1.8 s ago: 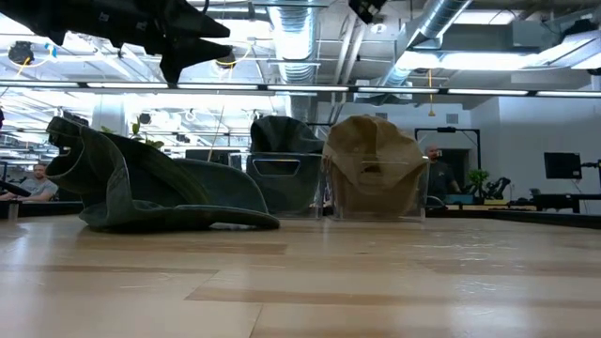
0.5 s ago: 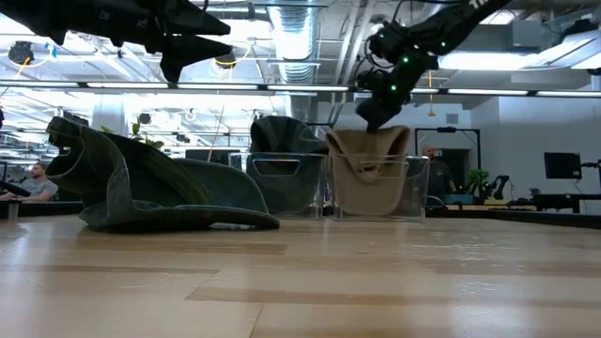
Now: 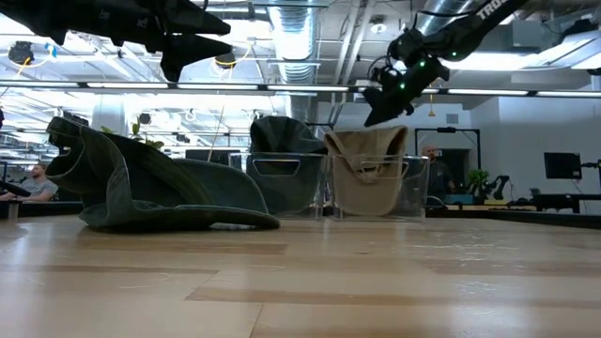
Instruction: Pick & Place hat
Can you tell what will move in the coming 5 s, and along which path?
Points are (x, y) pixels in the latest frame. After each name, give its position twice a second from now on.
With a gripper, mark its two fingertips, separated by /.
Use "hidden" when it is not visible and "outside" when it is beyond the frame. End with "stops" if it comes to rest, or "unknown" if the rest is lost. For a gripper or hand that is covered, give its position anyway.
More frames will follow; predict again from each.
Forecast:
dark green baseball cap: (160, 178) (160, 178) (160, 178) (160, 178) (160, 178) (160, 178) (192, 157) (245, 122) (299, 86) (321, 83) (335, 88)
robot's left gripper: (231, 49)/(230, 32) (231, 49)/(230, 32) (231, 47)/(230, 30) (232, 46)/(231, 29) (232, 46)/(231, 29) (232, 46)/(231, 29) (232, 46)/(231, 29) (232, 46)/(231, 29) (228, 6)/outside (249, 12)/outside outside
robot's right gripper: (364, 125)/(364, 125) (363, 61)/(363, 61) (392, 59)/(392, 59) (360, 105)/(360, 105) (305, 155)/(303, 154) (263, 219)/(261, 210) (252, 202)/(252, 201) (294, 121)/(294, 121) (382, 65)/(382, 65) (383, 70)/(383, 71) (403, 71)/(403, 71)

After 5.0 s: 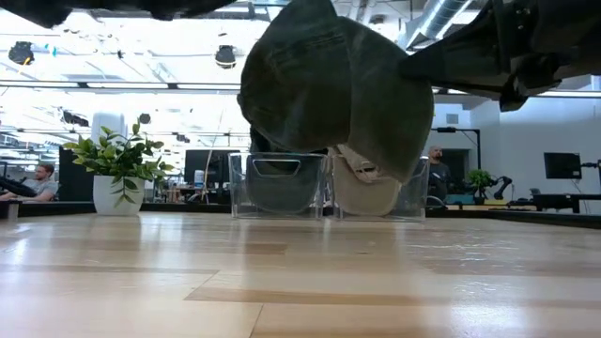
dark green baseball cap: (335, 88) (295, 68) (276, 49) (289, 60) (333, 80) (345, 80) (336, 82) (320, 67) (311, 65) stops
robot's left gripper: outside (246, 33)/(252, 38) (291, 52)/(296, 58) (284, 24)/(289, 28) outside (271, 0)/outside (281, 44)/(283, 32) (263, 78)/(266, 66) (261, 77)/(264, 64) (257, 83)/(261, 65) (251, 98)/(256, 74)
robot's right gripper: (403, 71)/(403, 71) (379, 51)/(379, 51) (339, 28)/(339, 28) (357, 45)/(357, 45) (383, 81)/(383, 81) (397, 82)/(397, 82) (390, 86)/(390, 86) (379, 69)/(379, 68) (368, 63)/(368, 63) stops

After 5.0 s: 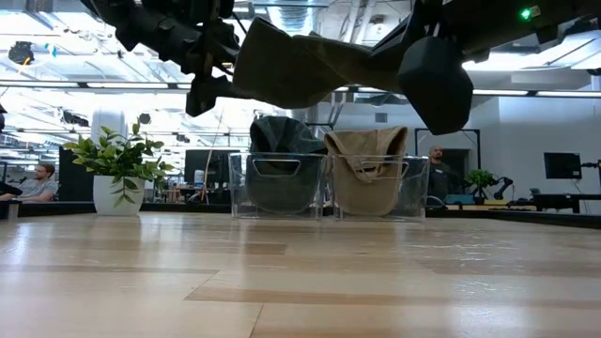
dark green baseball cap: (307, 66) (302, 73) (296, 80) (291, 85) (289, 79) (286, 73) (272, 90) (264, 113) (265, 127) (268, 138) (269, 146)
robot's left gripper: (251, 98)/(256, 74) (251, 95)/(256, 71) (254, 84)/(255, 81) (258, 85)/(258, 81) (271, 44)/(271, 41) (278, 26)/(278, 23) (266, 53)/(267, 51) (264, 69)/(265, 68) (267, 80)/(268, 79) (258, 97)/(259, 96) (261, 108)/(262, 107)
robot's right gripper: (368, 62)/(368, 62) (357, 50)/(357, 49) (352, 53)/(353, 52) (346, 66)/(352, 54) (357, 65)/(369, 37) (387, 10)/outside outside outside/(388, 12) (386, 47)/(377, 58) (388, 66)/(382, 74) (395, 75)/(388, 83)

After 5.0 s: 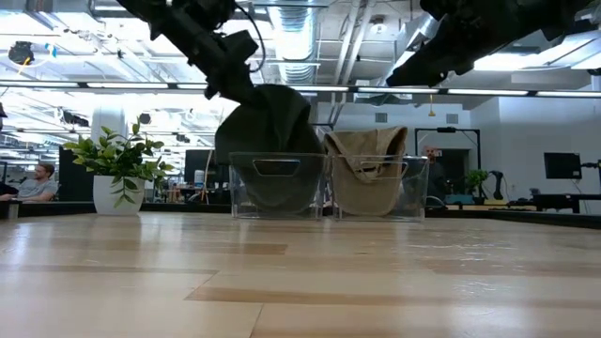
dark green baseball cap: (269, 146) (271, 146) (271, 150) (272, 152) (276, 158) (277, 160) (277, 162) (279, 168) stops
robot's left gripper: (261, 108)/(262, 107) (275, 103)/(275, 103) (277, 109)/(277, 109) (280, 107)/(281, 107) (281, 132)/(281, 133) (284, 130)/(285, 130) (277, 129)/(280, 131) (274, 115)/(279, 117) (280, 121)/(283, 122) (286, 101)/(288, 99) (284, 126)/(287, 124)
robot's right gripper: (395, 75)/(388, 83) (397, 77)/(389, 85) (398, 79)/(391, 88) (398, 81)/(392, 89) (387, 75)/(381, 83) (384, 91)/(378, 97) (384, 97)/(378, 103) (384, 97)/(378, 103) (391, 106)/(384, 112) (395, 106)/(387, 111) (402, 115)/(393, 119)

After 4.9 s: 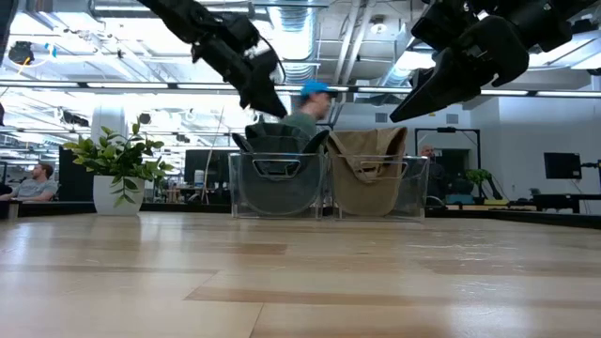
robot's left gripper: (284, 116)/(287, 114) (288, 140)/(291, 140) (291, 135)/(293, 138) (288, 139)/(290, 141) (282, 149)/(284, 151) (288, 140)/(288, 140) (289, 140)/(290, 141) (279, 143)/(282, 145) (233, 110)/(239, 108) (227, 128)/(234, 125) (231, 136)/(239, 133)
robot's right gripper: (401, 114)/(392, 119) (406, 121)/(397, 124) (408, 122)/(398, 126) (407, 122)/(398, 125) (407, 121)/(397, 124) (406, 120)/(396, 123) (410, 121)/(399, 125) (414, 127)/(403, 130) (414, 126)/(404, 131) (420, 122)/(407, 127) (420, 122)/(407, 127)

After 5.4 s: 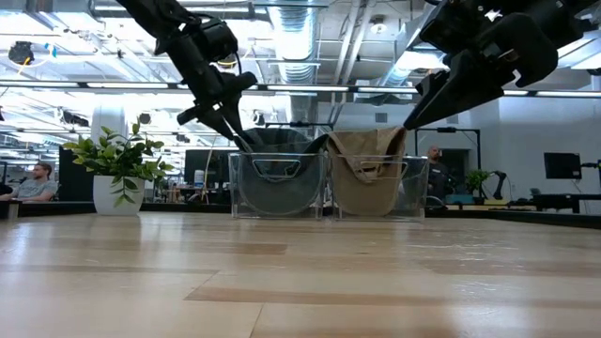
clear plastic bin: (278, 186) (278, 186) (278, 186) (274, 186) (265, 186) (257, 185) stops
robot's left gripper: (234, 140)/(241, 137) (239, 147)/(246, 144) (249, 142)/(249, 141) (249, 137)/(250, 136) (248, 131)/(249, 131) (245, 126)/(246, 126) (244, 122)/(246, 122) (237, 128)/(244, 128) (256, 105)/(263, 106) (303, 102)/(304, 100) (290, 107)/(290, 107)

